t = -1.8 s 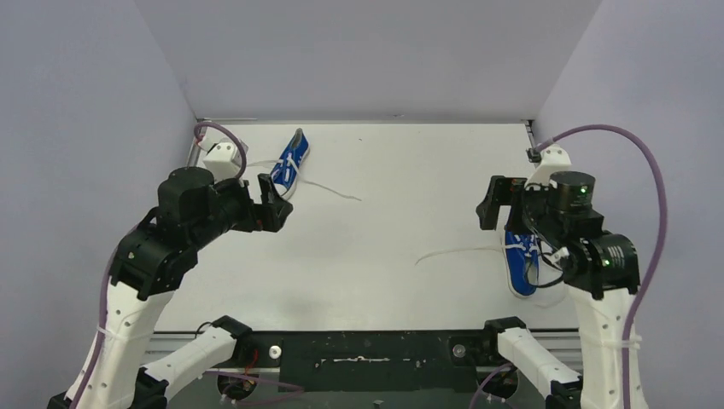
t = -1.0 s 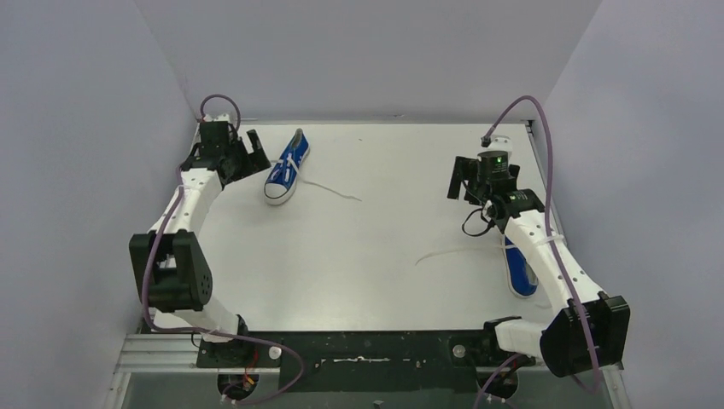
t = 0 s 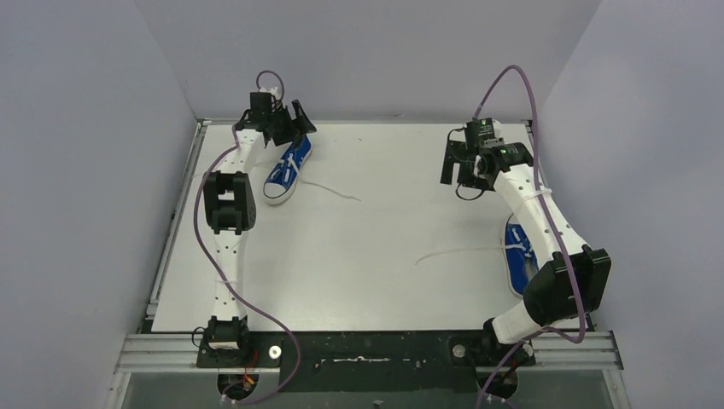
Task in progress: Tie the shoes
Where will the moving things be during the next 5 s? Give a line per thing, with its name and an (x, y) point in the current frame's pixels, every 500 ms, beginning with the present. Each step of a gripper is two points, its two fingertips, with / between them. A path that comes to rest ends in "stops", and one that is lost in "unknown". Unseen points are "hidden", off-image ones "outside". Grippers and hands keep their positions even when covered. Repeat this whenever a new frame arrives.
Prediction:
blue sneaker with white laces: (287, 166) (289, 187) (290, 203) (290, 203) (292, 204) (308, 204) (337, 231) (362, 254) stops
robot's left gripper: (296, 140)/(316, 131) (328, 177)/(347, 170) (328, 252)/(352, 250) (269, 208)/(290, 190) (268, 199)/(288, 183) (288, 202)/(304, 191) (347, 235)/(362, 227) (346, 252)/(364, 240) (323, 243)/(345, 238) (324, 245)/(345, 254) (330, 239)/(346, 252)
robot's right gripper: (449, 182)/(486, 187) (453, 196)/(492, 201) (432, 220)/(469, 221) (413, 225)/(447, 225) (411, 214)/(444, 215) (406, 210)/(438, 214) (414, 228)/(445, 233) (388, 210)/(409, 213) (367, 203)/(384, 201) (377, 205)/(378, 205) (397, 204)/(399, 204)

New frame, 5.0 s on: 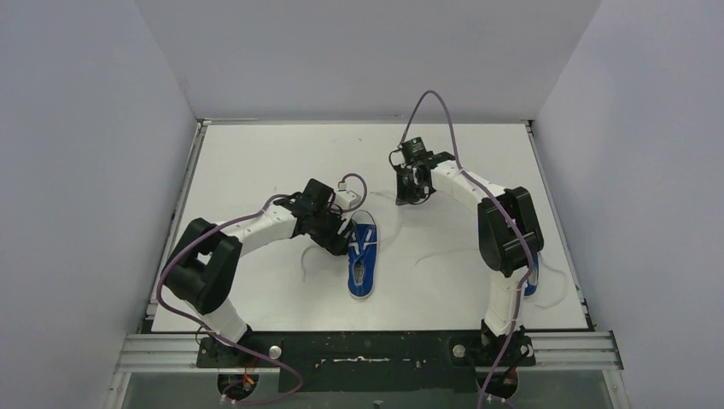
blue sneaker with white laces: (362, 254) (378, 253) stops
robot's left gripper: (330, 240)/(346, 252) (361, 251)/(362, 252) (359, 247)/(360, 248) (368, 231)/(369, 232) (376, 222)/(376, 223) (373, 227)/(374, 228) (377, 227)/(378, 228) (379, 226)/(383, 230) (382, 221)/(386, 226) stops
robot's right gripper: (397, 204)/(399, 204) (409, 206)/(411, 207) (419, 205)/(420, 206) (379, 182)/(381, 183) (362, 172)/(363, 173) (374, 168)/(375, 169) (374, 172)/(375, 174) (374, 173)/(375, 174) (373, 173)/(374, 174) (371, 173)/(372, 175) (366, 174)/(367, 175)

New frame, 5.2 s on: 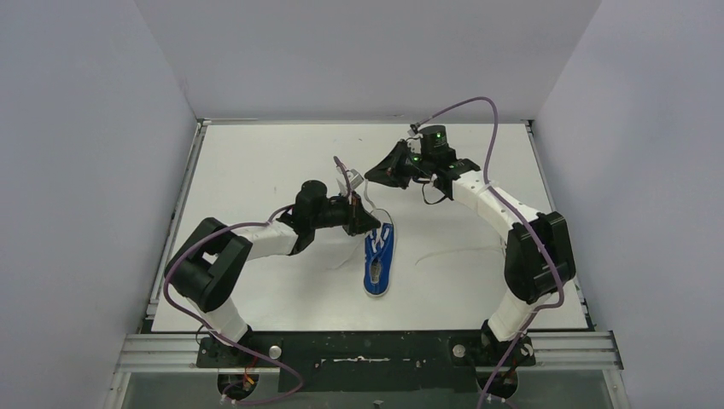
robot's right gripper: (365, 176)/(367, 177) (370, 180)/(371, 181) (368, 184)/(369, 185) (345, 196)/(347, 197) (364, 189)/(379, 199) (370, 210)/(376, 215) (366, 225)/(369, 228) (357, 223)/(363, 233) (359, 223)/(365, 234) (357, 227)/(359, 231) (371, 223)/(372, 225)

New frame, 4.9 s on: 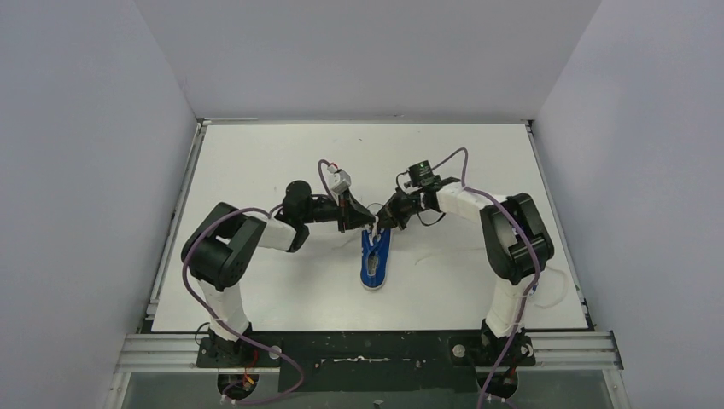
blue sneaker with white laces: (376, 246) (376, 246) (376, 246) (376, 246) (376, 246) (379, 244) (379, 244) (378, 243) (377, 241) (369, 237) (361, 234)
robot's left gripper: (377, 217)/(377, 218) (370, 216)/(371, 216) (373, 216)/(374, 217) (372, 216)/(372, 217) (371, 216)/(372, 217) (371, 217)/(372, 217) (370, 216)/(371, 216) (374, 210)/(374, 211) (373, 215)/(374, 215) (368, 202)/(368, 203) (372, 205)/(372, 206)
robot's right gripper: (366, 225)/(367, 227) (390, 214)/(392, 215) (388, 214)/(395, 213) (377, 213)/(383, 206) (371, 225)/(377, 213) (366, 219)/(371, 210) (380, 209)/(385, 203) (366, 215)/(372, 202) (361, 218)/(368, 205) (364, 223)/(369, 209) (353, 222)/(359, 209)

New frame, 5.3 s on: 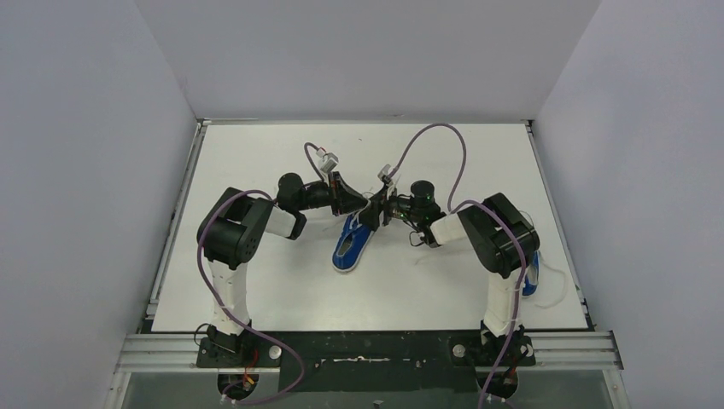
blue sneaker with white laces: (356, 232) (358, 227) (363, 225) (365, 225) (363, 224) (362, 223) (362, 223) (359, 217) stops
robot's right gripper: (353, 216)/(362, 204) (361, 207)/(371, 196) (363, 203)/(370, 192) (361, 207)/(367, 196) (362, 205)/(368, 194) (361, 205)/(367, 194) (359, 203)/(365, 193) (355, 200)/(360, 193) (374, 191)/(375, 190) (385, 206)/(387, 205) (382, 208)/(384, 208)

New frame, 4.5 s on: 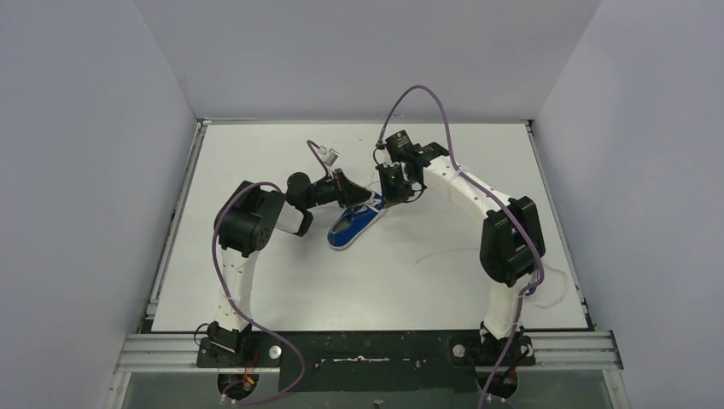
robot's left gripper: (373, 194)/(374, 194) (367, 189)/(369, 189) (341, 190)/(351, 188) (344, 221)/(350, 218) (349, 205)/(358, 206) (362, 202)/(370, 204) (366, 198)/(370, 199) (364, 198)/(365, 198) stops
robot's right gripper: (384, 206)/(386, 206) (383, 209)/(385, 209) (384, 207)/(385, 207) (378, 208)/(379, 209) (378, 205)/(379, 206) (377, 202)/(378, 203) (375, 204)/(377, 205) (385, 203)/(387, 203) (387, 197)/(400, 194) (391, 229)/(402, 235) (385, 219)/(391, 224)

